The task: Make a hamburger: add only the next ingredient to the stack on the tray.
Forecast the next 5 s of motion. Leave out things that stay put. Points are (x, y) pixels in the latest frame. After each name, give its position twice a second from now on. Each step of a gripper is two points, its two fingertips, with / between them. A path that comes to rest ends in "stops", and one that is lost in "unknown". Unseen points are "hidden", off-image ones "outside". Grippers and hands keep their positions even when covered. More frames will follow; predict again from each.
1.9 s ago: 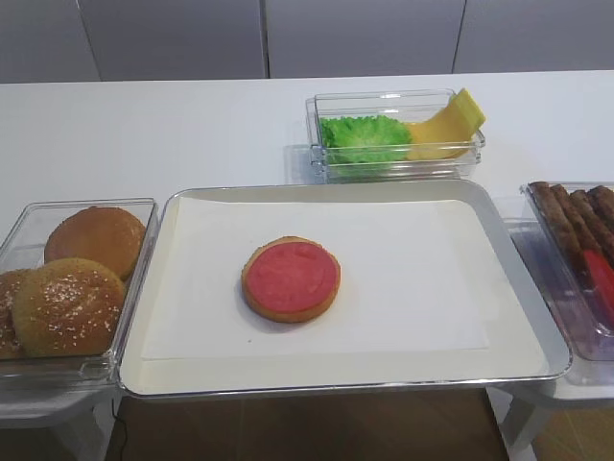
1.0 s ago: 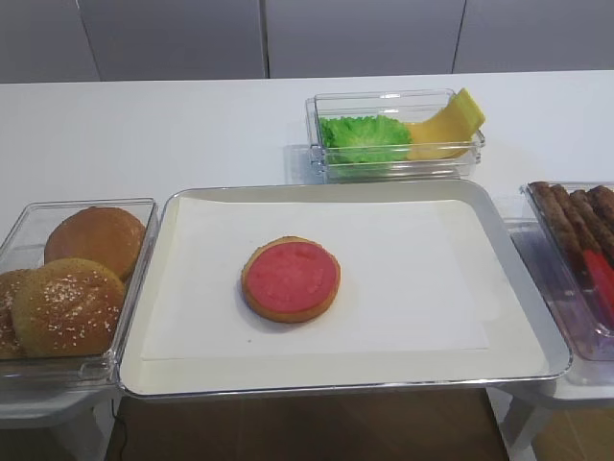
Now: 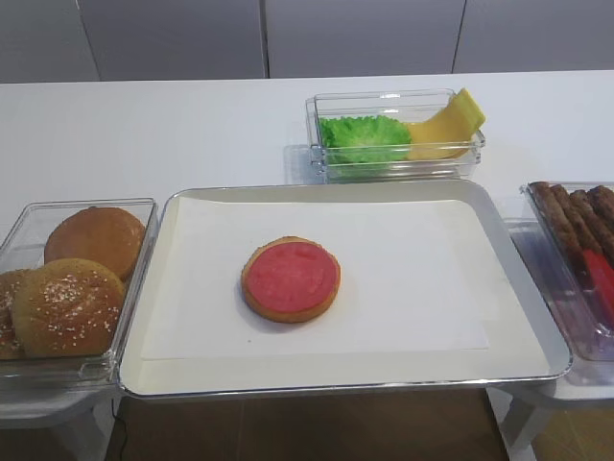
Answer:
brown meat patty: (560, 233) (560, 233) (560, 233) (560, 233) (560, 233) (560, 233) (560, 233) (560, 233) (560, 229) (564, 196) (572, 165)
robot's right gripper: outside outside outside (560, 121)/(606, 119) (535, 192)/(577, 183) (532, 203)/(568, 194) (533, 209)/(563, 200) (542, 207)/(554, 203) (542, 201)/(555, 198) (551, 169)/(565, 166) (571, 131)/(586, 129)

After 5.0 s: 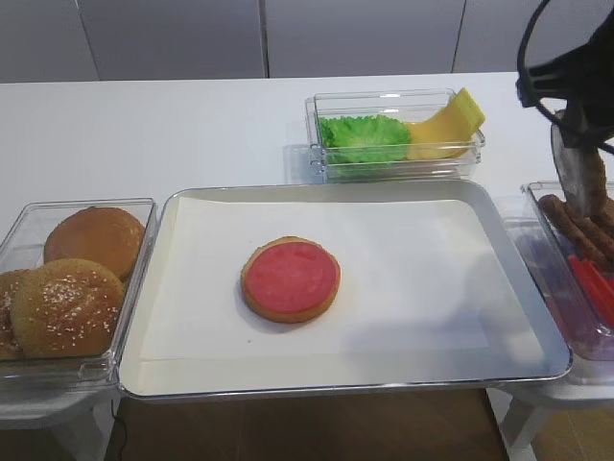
brown meat patty: (579, 164) (491, 176) (404, 187) (356, 200) (334, 212) (323, 220) (319, 224) (315, 228) (283, 259) (274, 268) (274, 268)
robot's right gripper: (570, 134)/(584, 132) (538, 110)/(553, 109) (407, 145)/(420, 142) (331, 186)/(342, 183) (319, 200)/(330, 196) (311, 202)/(322, 199) (307, 203)/(322, 199) (294, 209)/(324, 202) (280, 213)/(329, 203) (356, 227)/(402, 209) (532, 165)/(584, 161)

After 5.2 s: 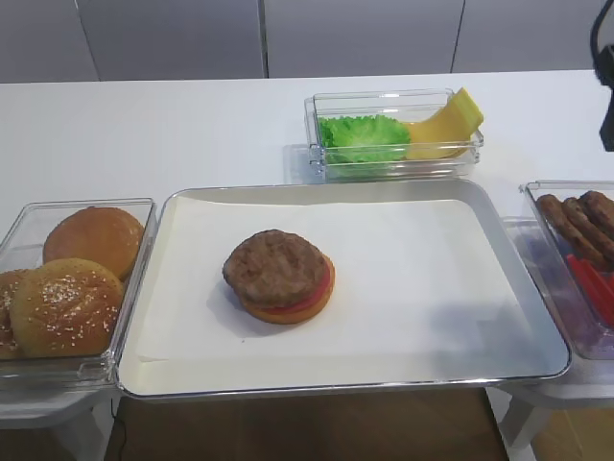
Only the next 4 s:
robot's right gripper: (605, 138)/outside outside outside outside outside outside stops

